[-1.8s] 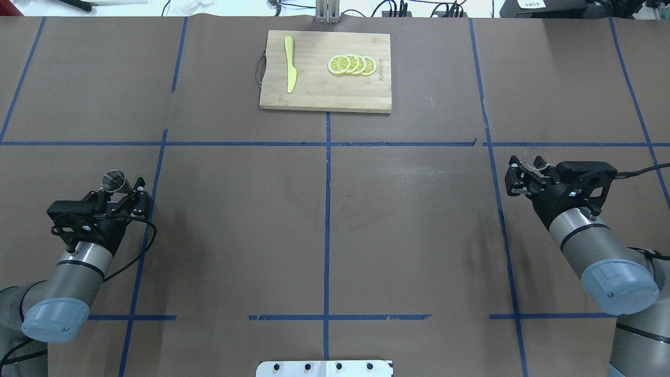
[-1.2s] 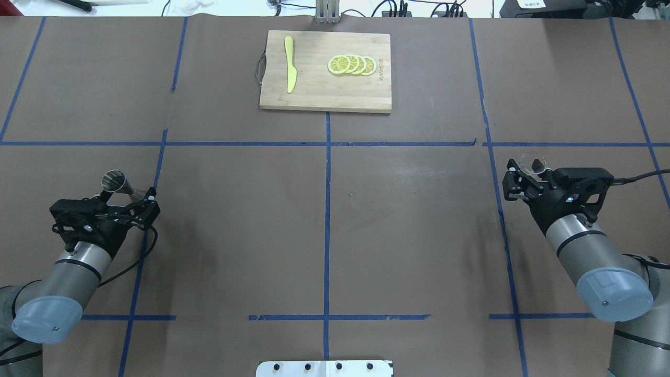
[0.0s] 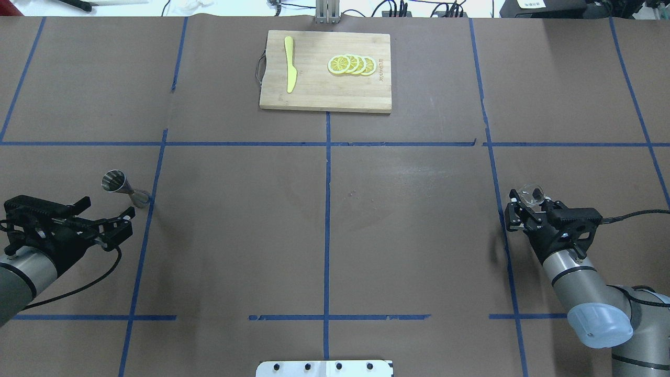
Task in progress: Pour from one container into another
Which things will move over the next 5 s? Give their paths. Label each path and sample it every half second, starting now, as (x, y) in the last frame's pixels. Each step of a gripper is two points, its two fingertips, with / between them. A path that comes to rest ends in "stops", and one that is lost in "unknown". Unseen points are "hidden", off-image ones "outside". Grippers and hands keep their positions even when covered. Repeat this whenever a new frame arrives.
robot's left gripper: (96, 201)/(136, 211) (95, 200)/(136, 211) (94, 199)/(135, 210) (94, 198)/(135, 209) (95, 198)/(136, 209) (102, 208)/(141, 220) (86, 231)/(123, 245) (63, 250)/(102, 264) (46, 271)/(89, 284) (39, 279)/(89, 291) (88, 243)/(142, 255)
robot's right gripper: (512, 191)/(532, 190) (507, 197)/(528, 196) (504, 199)/(527, 198) (497, 204)/(535, 201) (504, 210)/(543, 205) (519, 224)/(558, 216) (533, 252)/(571, 242) (559, 267)/(601, 258) (580, 274)/(628, 267) (600, 249)/(654, 237) (600, 206)/(654, 184)

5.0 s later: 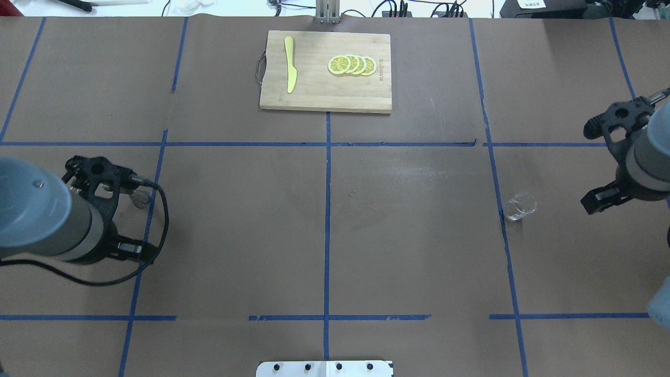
robot's left gripper: (88, 245)/(141, 257) (65, 140)/(117, 162) outside outside outside outside outside outside outside outside outside
robot's right gripper: (599, 207)/(654, 186) (637, 164)/outside outside outside outside outside outside outside outside stops

